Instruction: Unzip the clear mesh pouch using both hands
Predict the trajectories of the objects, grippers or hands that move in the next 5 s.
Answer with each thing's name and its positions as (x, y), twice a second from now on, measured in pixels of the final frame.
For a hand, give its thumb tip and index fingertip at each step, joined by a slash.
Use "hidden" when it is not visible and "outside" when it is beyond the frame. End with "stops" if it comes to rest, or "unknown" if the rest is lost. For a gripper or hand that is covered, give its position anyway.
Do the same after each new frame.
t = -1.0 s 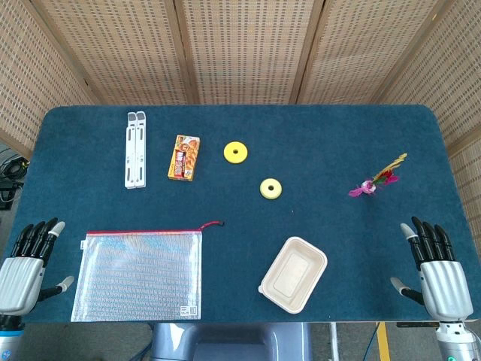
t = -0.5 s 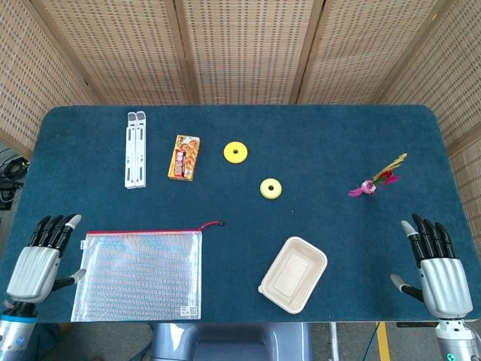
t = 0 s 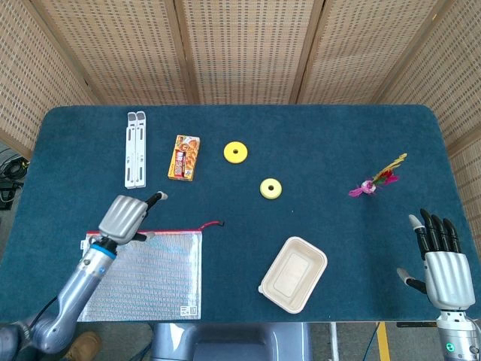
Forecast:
clear mesh pouch with red zipper: (139, 276) (139, 276) (139, 276) (139, 276) (142, 274) (148, 267) (172, 248) (188, 236) (197, 233) (202, 231) (205, 230)
left robot hand: (153, 235)/(166, 196) (192, 229)/(201, 208) (210, 227)/(215, 216) (212, 226)/(216, 219) (212, 221)/(216, 216) (210, 210)/(214, 207) (219, 189)/(223, 184) (229, 179)/(233, 174) (239, 179)/(243, 175) (245, 178)/(248, 174) (246, 178)/(250, 174)
right robot hand: (398, 270)/(410, 216) (403, 268)/(416, 214) (405, 267)/(419, 214) (405, 267)/(420, 213) (402, 266)/(416, 212) (393, 264)/(403, 211) (343, 241)/(344, 188) (286, 223)/(283, 182) (250, 210)/(250, 181) (239, 207)/(248, 178) (244, 203)/(248, 178)

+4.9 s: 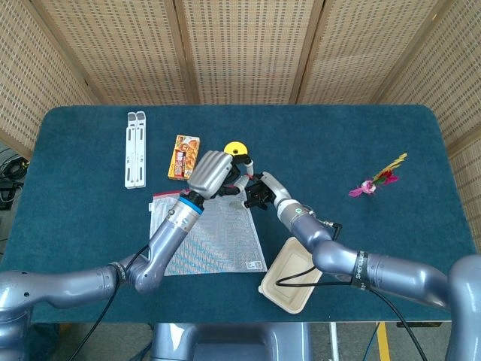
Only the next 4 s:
clear mesh pouch with red zipper: (205, 230) (205, 230) (207, 228) (216, 223) (222, 217) (228, 208) (233, 200) (236, 195) (225, 214)
left robot hand: (247, 178)/(250, 174) (244, 177)/(248, 174) (237, 176)/(241, 172) (217, 174)/(220, 169) (203, 173)/(206, 169) (187, 171)/(190, 167) (168, 170)/(171, 166) (153, 171)/(155, 166) (155, 183)/(149, 140)
right robot hand: (244, 204)/(249, 178) (243, 200)/(247, 178) (242, 197)/(243, 177) (247, 190)/(247, 171) (252, 182)/(252, 163) (259, 172)/(261, 153) (272, 165)/(275, 145) (279, 163)/(282, 142) (271, 177)/(287, 136)

